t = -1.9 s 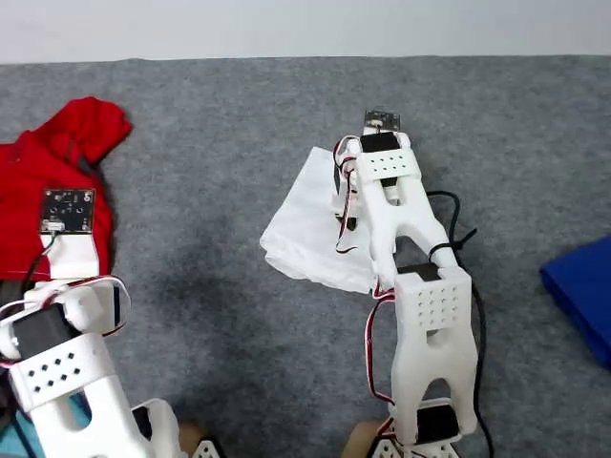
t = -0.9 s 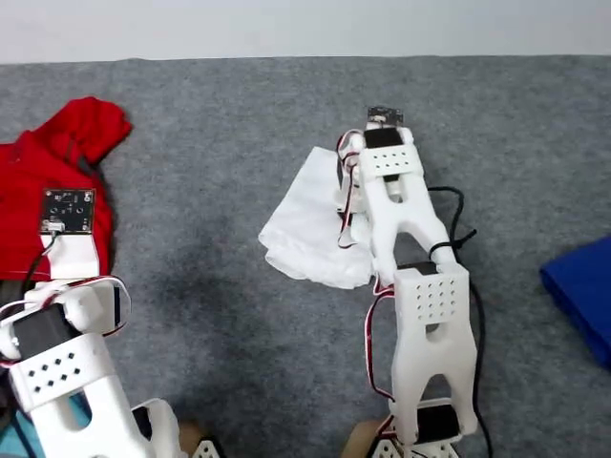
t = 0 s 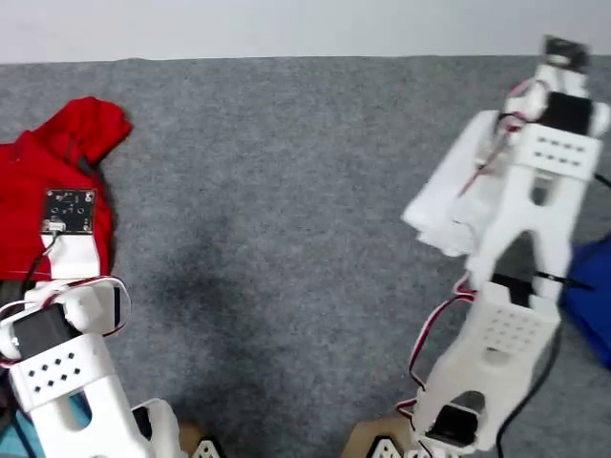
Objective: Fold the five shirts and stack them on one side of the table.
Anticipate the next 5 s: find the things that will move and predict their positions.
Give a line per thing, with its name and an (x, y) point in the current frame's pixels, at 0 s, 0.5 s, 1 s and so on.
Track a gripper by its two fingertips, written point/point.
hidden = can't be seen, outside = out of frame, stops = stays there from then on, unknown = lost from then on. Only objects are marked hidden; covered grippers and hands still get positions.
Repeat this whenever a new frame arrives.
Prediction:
folded white shirt: (478, 190) (555, 229) (583, 255) (589, 269) (594, 277) (597, 279) (598, 279) (598, 279) (595, 280) (596, 287) (595, 288)
right gripper: (500, 174)/(510, 177) (563, 203)/(572, 208) outside outside outside outside outside (592, 277)/(609, 285) (598, 279)/(607, 283) outside outside

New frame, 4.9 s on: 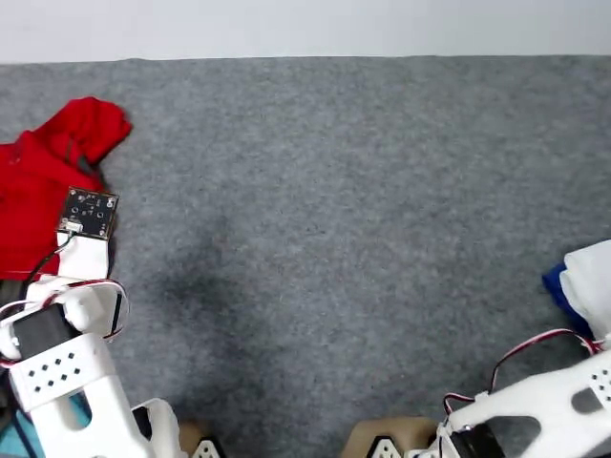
red shirt: (55, 205) (55, 205) (55, 205) (55, 205) (55, 205) (55, 205) (55, 205) (55, 205) (55, 205) (55, 205) (101, 208)
left gripper: (76, 259)/(90, 260) (76, 259)/(90, 260) (76, 259)/(90, 260) (76, 259)/(90, 260) (76, 259)/(90, 260) (77, 262)/(90, 264) (79, 273)/(93, 275) (50, 256)/(73, 259) (24, 266)/(68, 267) (26, 256)/(55, 258) (83, 223)/(95, 227)
right gripper: outside outside outside outside (590, 274)/(609, 277) (576, 262)/(603, 261) (554, 247)/(581, 242) (516, 306)/(538, 294) (515, 325)/(537, 312) (515, 332)/(537, 320) (515, 332)/(537, 320)

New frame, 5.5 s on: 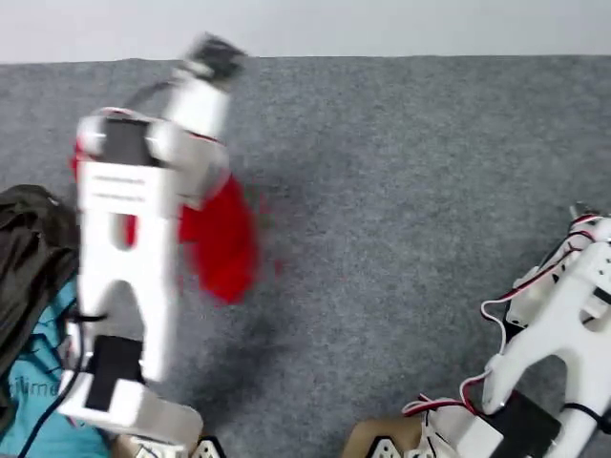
red shirt: (177, 212) (202, 220) (228, 229) (238, 232) (238, 232) (233, 227) (219, 231) (217, 244) stops
left gripper: (165, 185)/(175, 190) (181, 207)/(200, 219) (196, 228)/(226, 248) (203, 242)/(237, 266) (205, 250)/(240, 276) (194, 210)/(204, 216) (141, 183)/(151, 186) (115, 220)/(126, 222) (105, 228)/(120, 233) (109, 231)/(144, 239) (151, 251)/(184, 265)
right gripper: (515, 332)/(537, 320) (515, 332)/(537, 320) (515, 332)/(537, 320) (509, 337)/(531, 323) (499, 346)/(521, 329) (484, 334)/(506, 315) (410, 283)/(432, 262) (319, 290)/(343, 266) (292, 282)/(313, 257) (337, 264)/(357, 241) (376, 268)/(397, 245)

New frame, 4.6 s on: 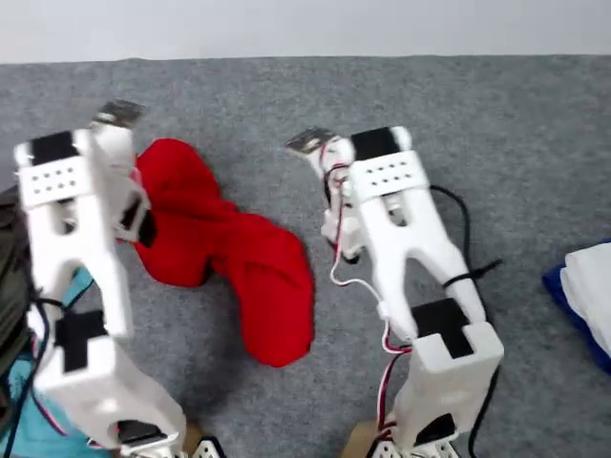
red shirt: (217, 246) (217, 246) (214, 247) (211, 248) (196, 243) (177, 241) (164, 244) (164, 244) (165, 244) (166, 244) (187, 232)
left gripper: (111, 232)/(150, 239) (161, 256)/(192, 272) (174, 257)/(195, 270) (187, 259)/(198, 268) (132, 224)/(142, 230) (72, 206)/(81, 209) (45, 219)/(54, 221) (47, 220)/(56, 222) (51, 218)/(61, 220) (55, 217)/(65, 219) (38, 198)/(51, 198)
right gripper: (349, 260)/(369, 238) (383, 270)/(404, 247) (383, 270)/(404, 247) (383, 270)/(404, 247) (358, 272)/(378, 248) (302, 282)/(319, 256) (227, 293)/(242, 262) (200, 285)/(214, 253) (205, 270)/(215, 250) (210, 256)/(217, 247) (289, 194)/(302, 181)

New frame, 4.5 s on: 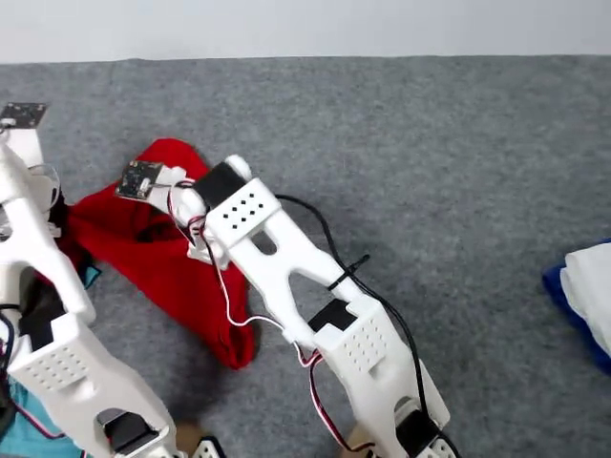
red shirt: (166, 244) (187, 232) (208, 220) (231, 224) (261, 280) (269, 287) stops
left gripper: (55, 217)/(65, 219) (38, 198)/(51, 198) (20, 179)/(38, 178) (33, 170)/(52, 169) (146, 194)/(158, 200) (167, 201)/(182, 210) (140, 213)/(179, 232) (159, 204)/(200, 228) (194, 188)/(230, 214) (210, 182)/(235, 201) (214, 183)/(223, 190)
right gripper: (210, 256)/(217, 247) (289, 194)/(302, 181) (368, 133)/(387, 114) (423, 99)/(444, 79) (388, 164)/(398, 157) (375, 189)/(385, 181) (384, 195)/(393, 188) (386, 206)/(396, 200) (386, 219)/(395, 213) stops

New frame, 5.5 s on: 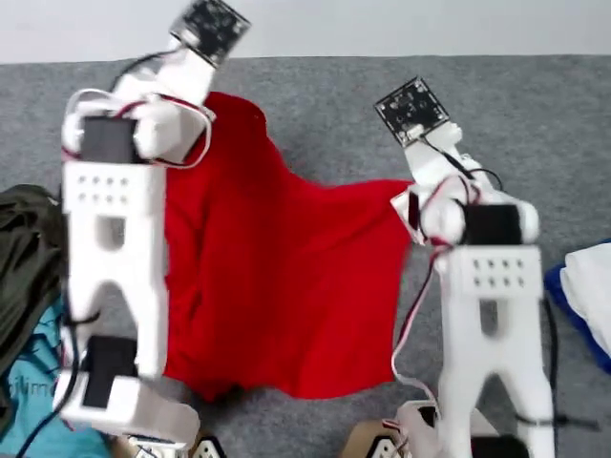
red shirt: (263, 260) (241, 218) (242, 224) (238, 219) (233, 214) (257, 226) (292, 215) (289, 215) (286, 210) (284, 236) (284, 253)
left gripper: (180, 117)/(190, 123) (67, 46)/(86, 57) outside outside outside (33, 22)/(46, 30) (170, 77)/(181, 84) (192, 91)/(202, 97) (194, 83)/(204, 89) (187, 120)/(198, 127) (205, 172)/(215, 178)
right gripper: (408, 195)/(418, 187) (449, 179)/(463, 172) (502, 165)/(522, 153) (546, 148)/(571, 132) (550, 151)/(576, 131) (479, 119)/(495, 109) (457, 121)/(468, 114) (440, 117)/(449, 110) (429, 96)/(438, 89) (422, 148)/(431, 141) (419, 186)/(429, 178)

